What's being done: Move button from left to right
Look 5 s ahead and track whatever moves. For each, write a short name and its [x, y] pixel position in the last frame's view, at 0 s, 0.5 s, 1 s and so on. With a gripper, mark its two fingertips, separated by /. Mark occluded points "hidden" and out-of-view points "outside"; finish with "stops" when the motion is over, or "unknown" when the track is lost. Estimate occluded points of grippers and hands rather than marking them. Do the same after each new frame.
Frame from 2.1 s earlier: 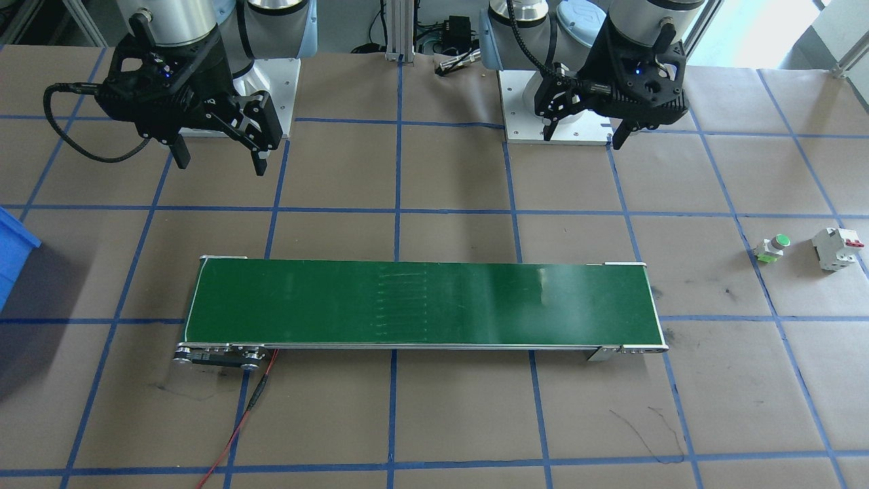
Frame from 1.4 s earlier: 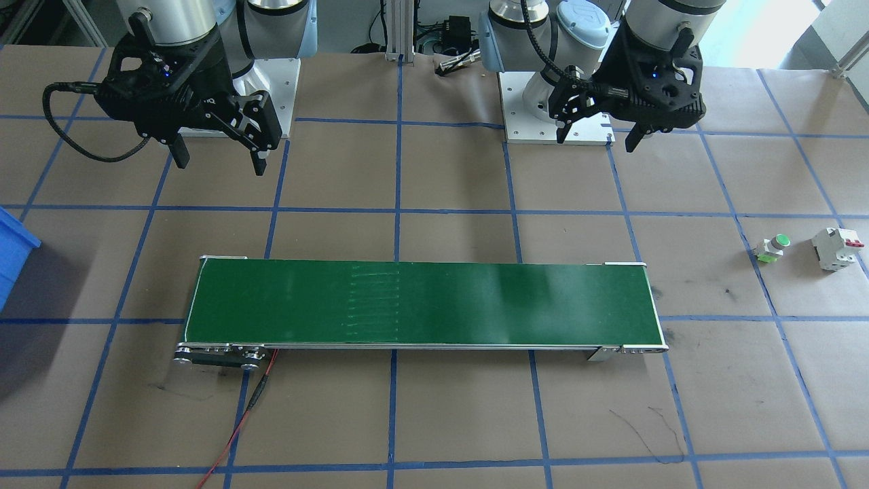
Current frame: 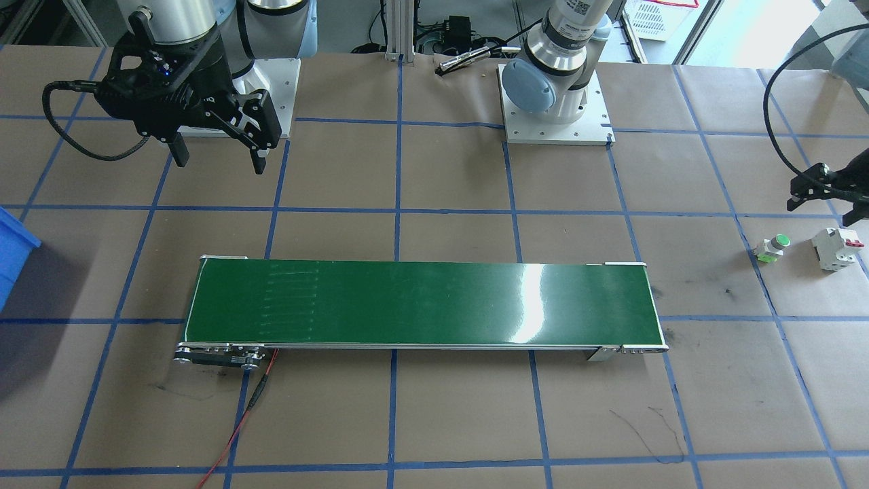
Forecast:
green push button: [773, 249] [773, 249] [773, 249] [773, 249] [771, 249] [774, 241] [781, 226] [716, 244] [674, 264] [658, 280] [641, 296]
right gripper: [790, 209]/[847, 225] [776, 219]/[832, 239] [766, 229]/[815, 248] [759, 237]/[798, 252] [757, 242]/[790, 253] [759, 235]/[791, 244] [765, 221]/[797, 228] [698, 239]/[733, 245] [657, 258]/[692, 264] [644, 274]/[675, 280] [630, 290]/[658, 297]

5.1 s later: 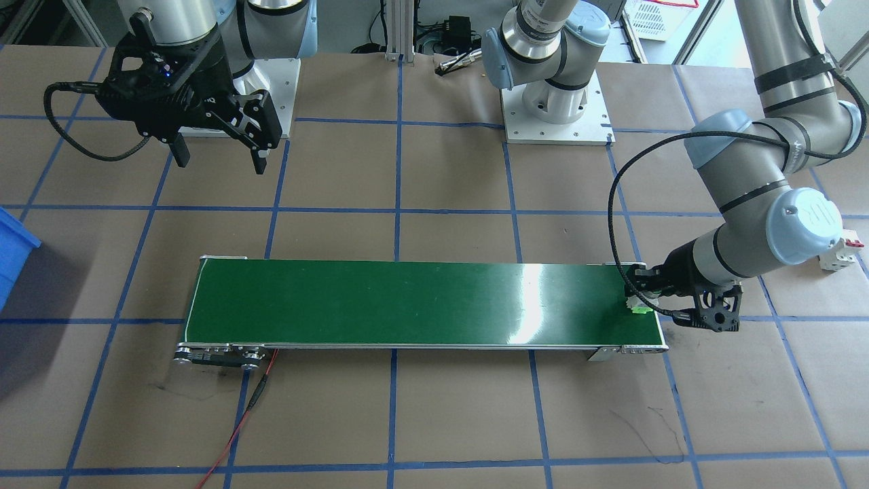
green push button: [639, 297] [614, 297] [589, 297] [561, 297] [531, 297] [500, 296] [469, 296] [437, 295] [407, 295] [381, 295] [346, 295]
left gripper: [182, 167]/[261, 174] [182, 167]/[260, 173] [182, 166]/[260, 173] [189, 184]/[263, 188] [202, 219]/[269, 218] [215, 252]/[276, 247] [217, 264]/[280, 256] [219, 275]/[284, 266] [221, 286]/[288, 275] [225, 295]/[294, 285] [245, 300]/[303, 295]
right gripper: [629, 292]/[656, 299] [598, 269]/[639, 274] [568, 246]/[622, 249] [553, 232]/[613, 235] [551, 227]/[613, 231] [550, 223]/[613, 227] [552, 223]/[615, 227] [554, 223]/[616, 227] [555, 221]/[619, 226] [555, 215]/[622, 222] [555, 214]/[622, 221]

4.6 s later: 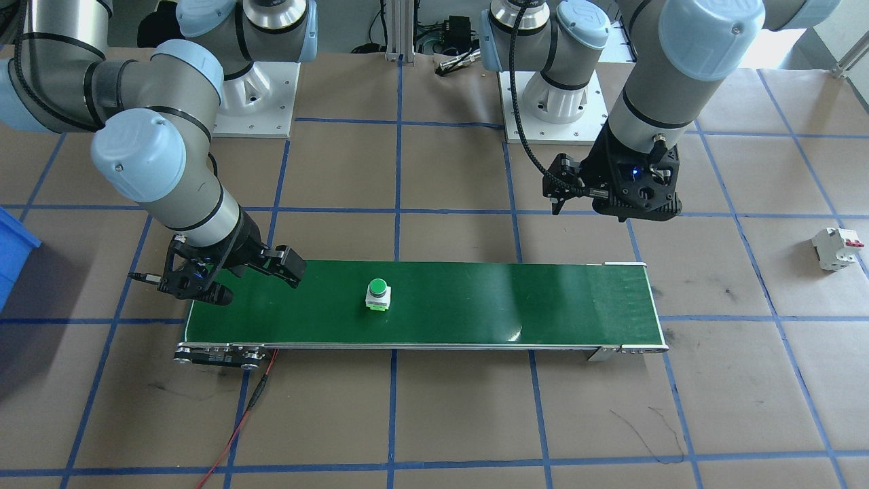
green push button: [377, 295] [342, 295] [307, 295] [273, 296] [240, 298] [140, 298] [38, 296] hidden hidden hidden hidden
left gripper: [225, 296]/[295, 287] [248, 301]/[304, 296] [271, 306]/[313, 305] [254, 307]/[289, 306] [226, 308]/[255, 305] [127, 306]/[157, 304] [24, 303]/[57, 303] outside outside outside outside

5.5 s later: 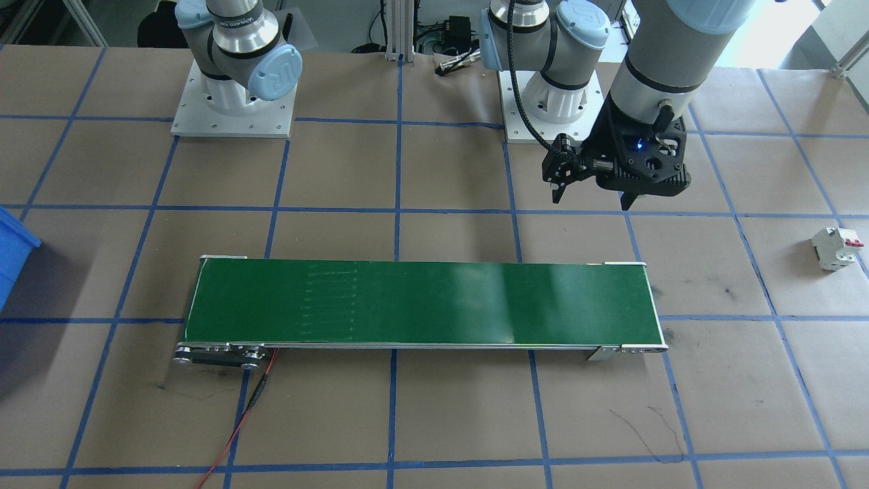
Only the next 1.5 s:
left gripper: outside [79, 208]/[160, 201] [109, 203]/[189, 199] [164, 194]/[242, 194]

